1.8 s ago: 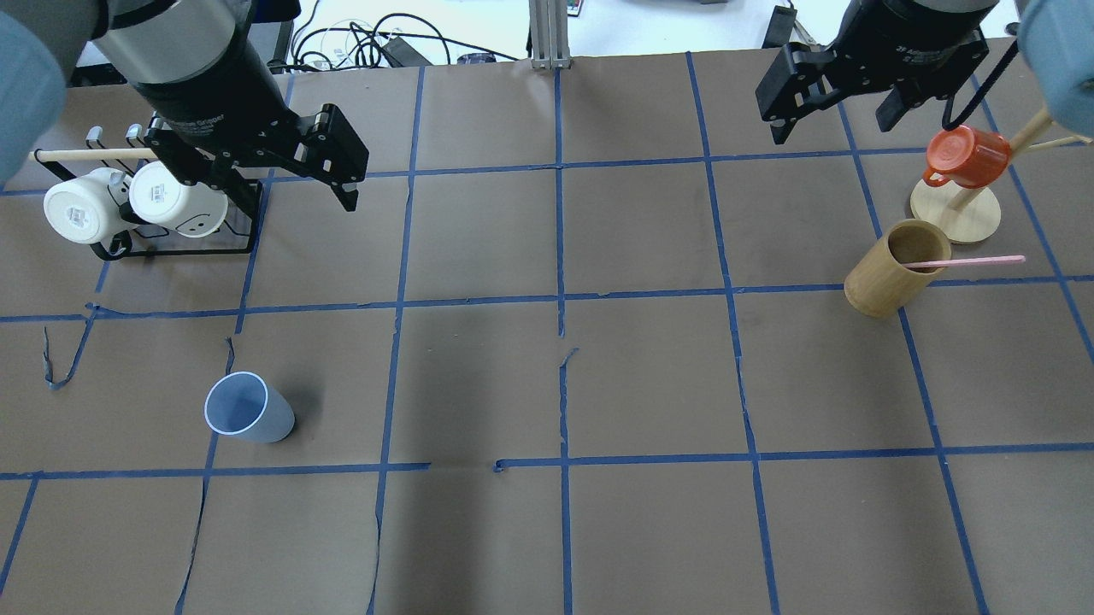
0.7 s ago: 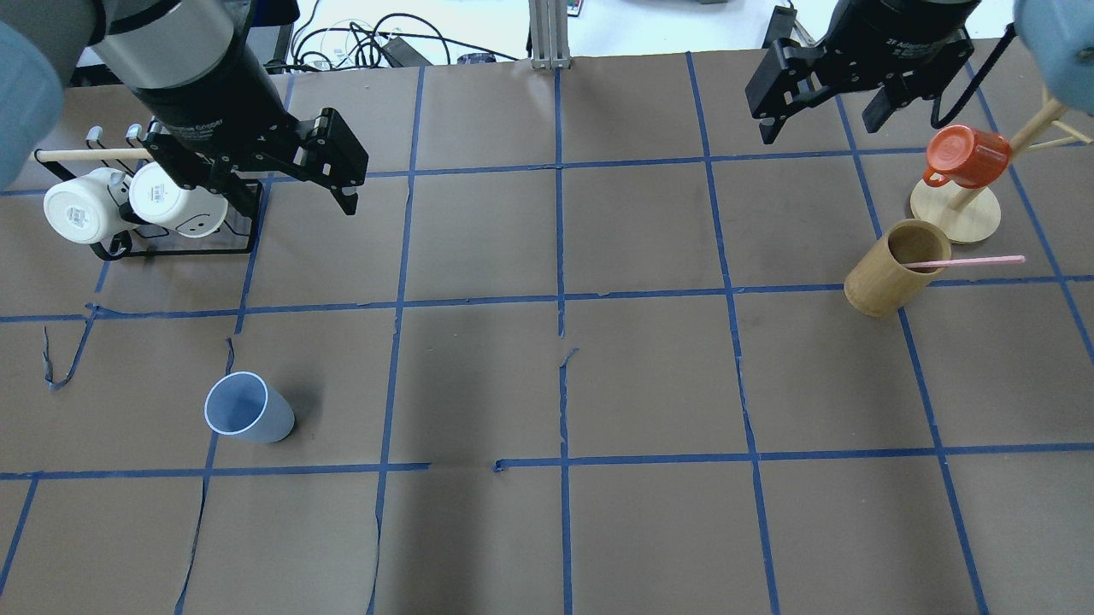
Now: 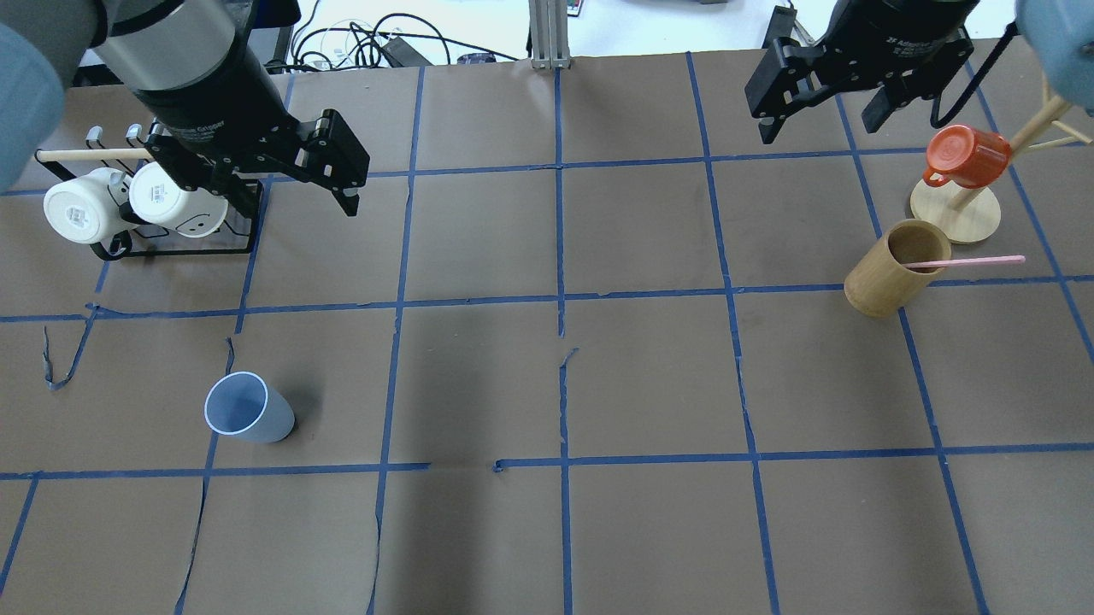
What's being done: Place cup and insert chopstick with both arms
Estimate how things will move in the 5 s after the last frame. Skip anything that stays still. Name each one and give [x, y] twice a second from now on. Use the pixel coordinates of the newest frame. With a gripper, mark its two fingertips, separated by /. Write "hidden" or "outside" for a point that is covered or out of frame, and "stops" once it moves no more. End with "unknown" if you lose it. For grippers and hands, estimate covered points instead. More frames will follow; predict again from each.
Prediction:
light blue cup: [250, 407] [250, 407] [250, 407] [250, 407] [248, 406] [249, 396] [330, 324] [452, 261] [533, 222] [549, 216] [562, 212]
robot's left gripper: [258, 212]/[352, 209] [256, 234]/[347, 231] [238, 329]/[318, 330] [240, 397]/[311, 394] [245, 416]/[291, 416] [277, 395]/[281, 395] [357, 317]/[361, 316] [482, 254]/[485, 253] [562, 214]/[565, 213] [575, 210]/[582, 208] [549, 191]/[605, 172]
robot's right gripper: [767, 136]/[862, 126] [768, 139]/[863, 130] [771, 148]/[865, 137] [791, 154]/[880, 130] [868, 159]/[951, 131] [931, 214]/[996, 184] [962, 247]/[1013, 210] [973, 260]/[1021, 220] [980, 270]/[1017, 234] [982, 269]/[1008, 244] [988, 261]/[992, 257]

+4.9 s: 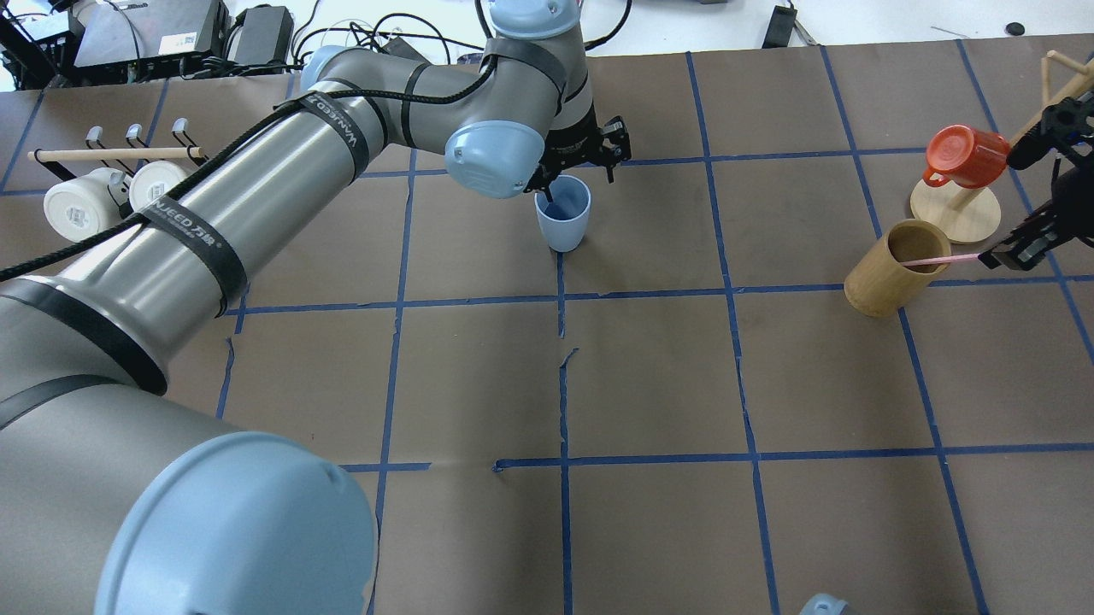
pink chopstick: [947, 260] [948, 227] [950, 194] [888, 170] [773, 149] [624, 127] [572, 159] [561, 183] [562, 212] stops
robot's left gripper: [553, 196]/[605, 178] [513, 160]/[582, 141] [458, 198]/[537, 181] [363, 239]/[449, 237] [264, 227]/[351, 230] stops
robot's right gripper: [988, 260]/[992, 256] [989, 247]/[994, 243] [1038, 177]/[1043, 173] [932, 143]/[939, 140] [755, 130]/[762, 129] [624, 114]/[632, 114] [566, 151]/[574, 150] [561, 180]/[568, 180] [554, 170]/[579, 169] [637, 77]/[691, 72] [783, 125]/[855, 114]

